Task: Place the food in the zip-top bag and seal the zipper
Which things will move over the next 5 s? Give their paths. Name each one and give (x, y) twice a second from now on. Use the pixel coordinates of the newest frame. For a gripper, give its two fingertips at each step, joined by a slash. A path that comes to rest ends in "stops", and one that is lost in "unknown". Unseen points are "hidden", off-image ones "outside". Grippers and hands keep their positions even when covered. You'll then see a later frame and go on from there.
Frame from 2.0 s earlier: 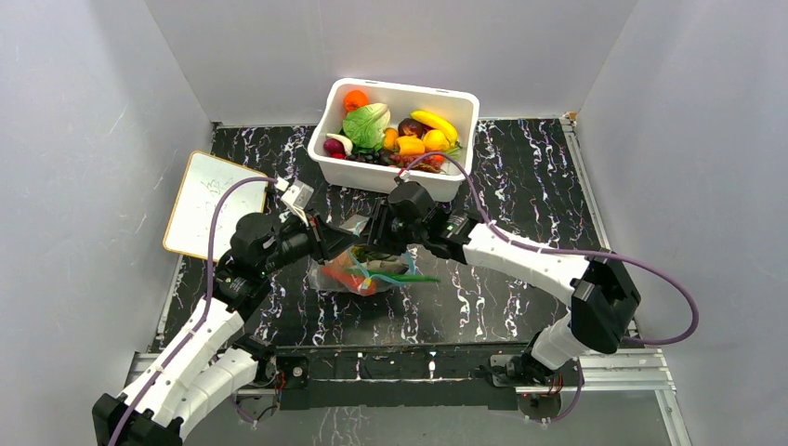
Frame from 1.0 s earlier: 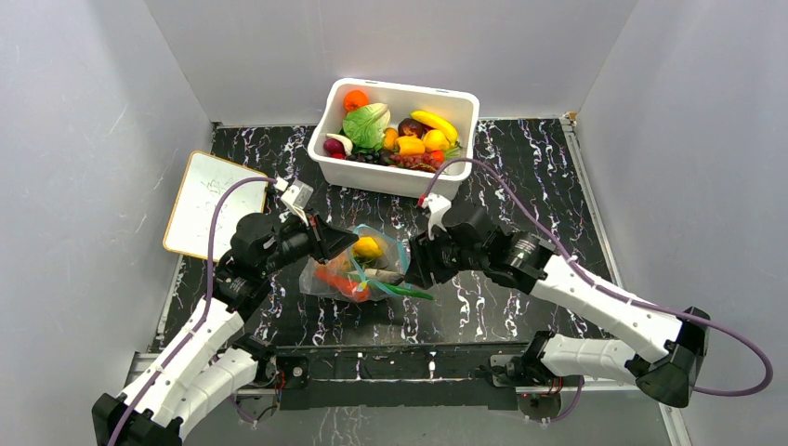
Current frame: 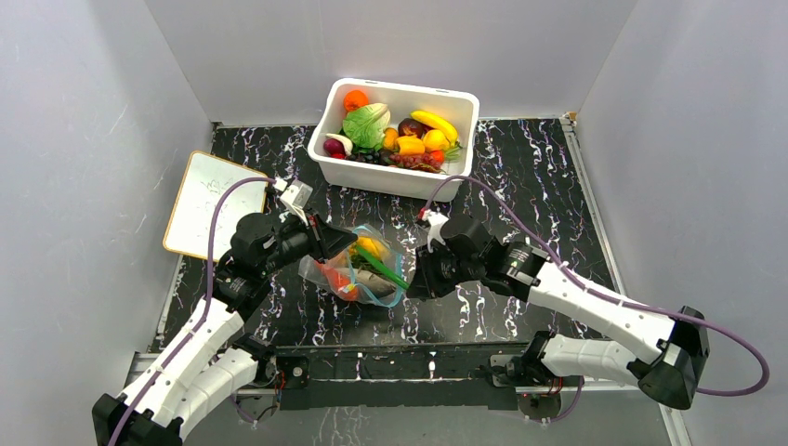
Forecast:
long green chili pepper: (383, 269) (380, 258) (374, 256) (366, 263) (373, 266) (372, 269) (370, 270) (366, 272) stops
robot's right gripper: (408, 292)/(411, 291) (398, 275)/(401, 276) (374, 261)/(377, 262) (363, 257)/(372, 261) (371, 252)/(386, 252) (384, 203)/(404, 196) (417, 157)/(438, 151) (420, 141)/(442, 135) (424, 141)/(448, 135) (427, 140)/(451, 135) (430, 138)/(447, 134)

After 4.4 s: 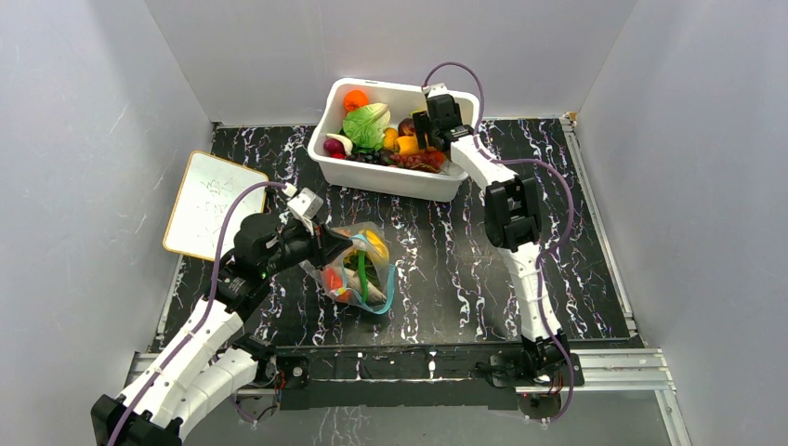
long green chili pepper: (363, 276) (363, 276) (362, 276) (361, 275) (361, 275) (360, 266) (361, 257) (363, 253) (364, 251) (364, 249) (370, 256)
yellow lemon: (435, 140) (435, 140) (435, 140) (437, 138) (440, 135) (421, 151) (404, 188) (386, 227) (370, 244) stops
robot's left gripper: (351, 240)/(352, 240) (351, 239)/(352, 240) (350, 239)/(351, 239) (348, 238)/(349, 239) (347, 238)/(348, 239) (348, 228)/(349, 229) (348, 220)/(348, 220) stops
robot's right gripper: (427, 139)/(451, 134) (430, 138)/(447, 134) (431, 137)/(446, 134) (434, 128)/(450, 125) (436, 127)/(451, 124) (420, 143)/(436, 139) (404, 188)/(419, 181) (382, 226)/(393, 220) (370, 236)/(382, 232) (368, 244)/(386, 235) (374, 261)/(387, 246)

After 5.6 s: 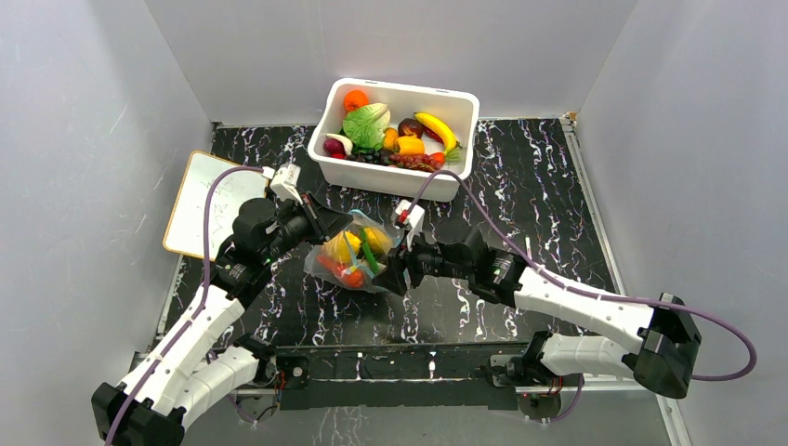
clear zip-top bag with blue zipper: (353, 254) (350, 256) (357, 260) (362, 261) (364, 256) (364, 255) (365, 256) (366, 257) (367, 260) stops
long green chili pepper: (369, 253) (369, 254) (372, 256) (374, 256) (373, 253) (373, 253) (375, 254) (377, 257) (378, 261) stops
robot's left gripper: (351, 215)/(352, 215) (351, 216)/(352, 216) (351, 216)/(352, 216) (357, 219)/(369, 225) (340, 230)/(353, 250) (341, 247)/(349, 262) (348, 248)/(354, 260) (354, 245)/(359, 255) (356, 257)/(357, 258) stops
robot's right gripper: (372, 278)/(383, 262) (366, 289)/(375, 274) (373, 275)/(374, 273) (375, 269)/(377, 267) (376, 260)/(378, 259) (377, 260)/(378, 258) (377, 260)/(378, 258) (376, 261)/(378, 259) (375, 263)/(383, 252) (362, 267)/(366, 248) (349, 267)/(351, 250)

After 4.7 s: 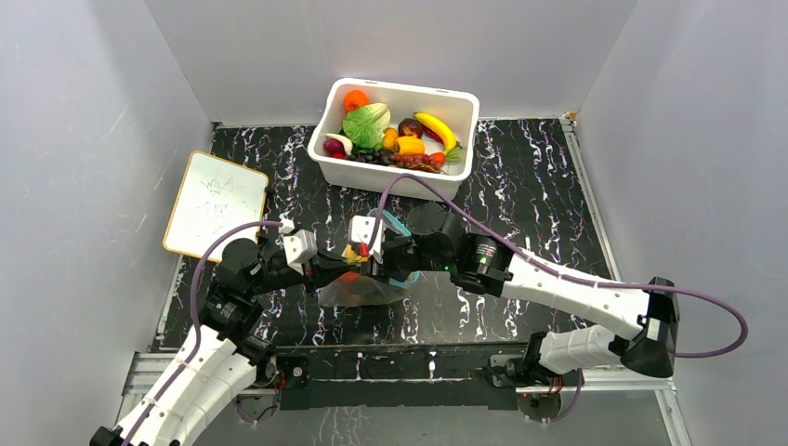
clear zip-top bag with blue zipper: (369, 265) (369, 267) (366, 275) (367, 276) (371, 279) (368, 282) (362, 282) (362, 282) (362, 282) (359, 288) (357, 290)
long green chili pepper: (379, 266) (379, 267) (378, 274) (379, 275) (383, 275) (382, 277) (382, 277) (382, 278) (374, 280) (367, 282) (367, 283)
yellow lemon: (357, 255) (357, 257) (358, 259) (363, 259) (374, 262) (372, 263) (371, 266) (372, 266) (366, 268) (355, 279) (353, 283)
robot's right gripper: (349, 267)/(351, 249) (350, 262)/(350, 259) (360, 263)/(361, 260) (368, 262)/(368, 258) (370, 261)/(371, 258) (366, 264)/(367, 256) (407, 265)/(414, 251) (403, 273)/(407, 265) (390, 268)/(391, 265) (376, 262)/(378, 260) (376, 269)/(378, 267)

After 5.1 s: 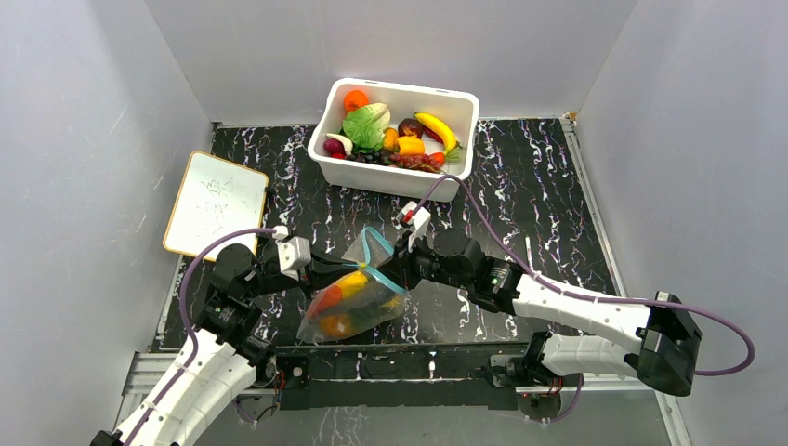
clear zip-top bag with blue zipper: (357, 291) (359, 289) (360, 287) (360, 288) (361, 281) (370, 289) (381, 300) (381, 300) (378, 298) (377, 296) (373, 290)
long green chili pepper: (367, 283) (374, 280) (380, 278) (379, 280) (380, 275) (386, 283) stops
yellow lemon: (353, 283) (356, 279) (359, 275) (359, 275) (365, 267) (374, 274) (382, 283) (380, 282) (376, 280) (376, 278) (378, 272)
robot's left gripper: (358, 265)/(358, 266) (357, 264)/(357, 266) (357, 264)/(357, 266) (357, 264)/(357, 266) (347, 248)/(348, 249) (341, 244)/(342, 245) (361, 240)/(366, 269) (363, 242)/(364, 275) (360, 254)/(362, 274) (358, 266)/(358, 267) (357, 263)/(358, 264)
robot's right gripper: (376, 268)/(378, 267) (390, 264)/(401, 252) (377, 269)/(384, 245) (359, 269)/(360, 248) (362, 258)/(362, 254) (388, 264)/(388, 260) (379, 274)/(379, 270) (369, 272)/(370, 268) (367, 271)/(368, 267) (366, 270)/(367, 263) (399, 261)/(406, 244)

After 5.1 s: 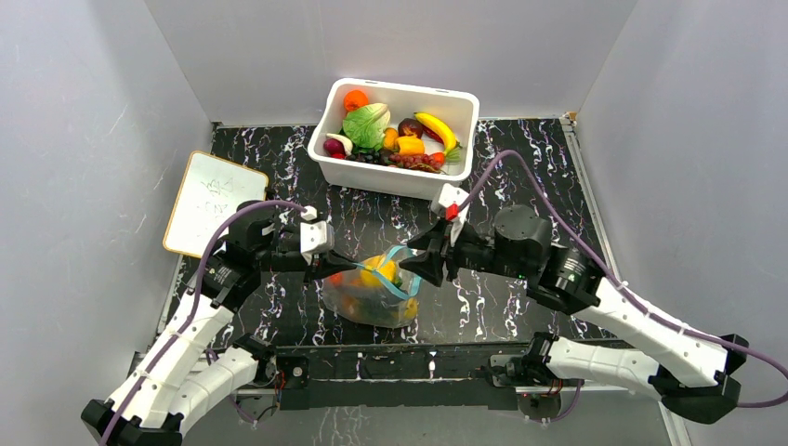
long green chili pepper: (387, 288) (387, 287) (388, 285) (393, 271) (405, 253) (416, 244) (418, 254) (399, 267) (371, 276) (362, 281) (363, 281)
robot's right gripper: (397, 261)/(405, 244) (393, 279)/(400, 264) (395, 269)/(399, 264) (414, 250)/(416, 247) (433, 233)/(435, 230) (441, 232)/(444, 230) (444, 243)/(446, 241) (415, 252)/(417, 250) (385, 263)/(387, 260) (381, 266)/(383, 264) (396, 249)/(400, 244)

